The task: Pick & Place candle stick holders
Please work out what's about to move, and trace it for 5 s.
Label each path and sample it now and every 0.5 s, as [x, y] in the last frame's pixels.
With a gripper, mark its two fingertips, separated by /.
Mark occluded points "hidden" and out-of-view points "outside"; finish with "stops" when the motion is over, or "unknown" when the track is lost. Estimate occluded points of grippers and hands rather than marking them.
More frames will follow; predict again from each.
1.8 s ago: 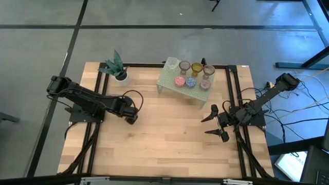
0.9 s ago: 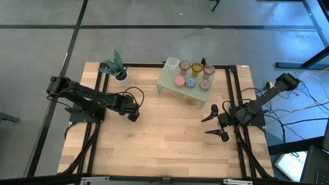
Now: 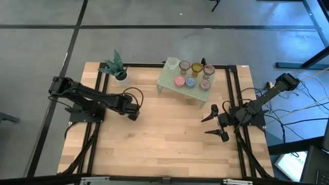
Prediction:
light blue candle holder: [126, 112] [126, 112] [126, 112] [129, 110] [132, 105] [132, 105] [136, 103] [143, 98] [156, 86] [164, 79] [166, 78]
robot's left gripper: [122, 108]/[131, 113] [122, 109]/[130, 114] [125, 110]/[131, 114] [126, 106]/[133, 113] [130, 101]/[138, 108] [131, 103]/[138, 109] [131, 104]/[138, 109] [143, 98]/[150, 104] [157, 83]/[163, 90] [163, 76]/[170, 81] [164, 75]/[170, 82]

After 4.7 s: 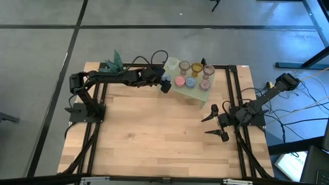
robot's left gripper: [163, 76]/[170, 82] [164, 74]/[171, 81] [164, 73]/[170, 81] [164, 73]/[170, 81] [163, 70]/[168, 81] [144, 77]/[149, 89] [136, 83]/[141, 95] [126, 85]/[129, 98] [125, 88]/[127, 101] stops
robot's right gripper: [205, 132]/[201, 122] [205, 132]/[201, 122] [205, 132]/[201, 122] [205, 132]/[201, 122] [204, 129]/[201, 118] [204, 121]/[203, 110] [208, 118]/[205, 107] [208, 116]/[206, 106] [207, 112]/[205, 102] [204, 111]/[203, 101] [203, 108]/[203, 98]

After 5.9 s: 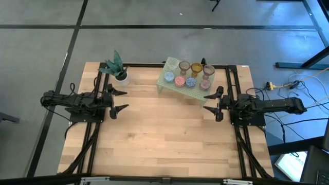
robot's left gripper: [128, 93]/[129, 105] [128, 97]/[129, 103] [130, 104]/[130, 105] stops
robot's right gripper: [203, 107]/[204, 97] [203, 103]/[204, 101] [203, 102]/[203, 102] stops

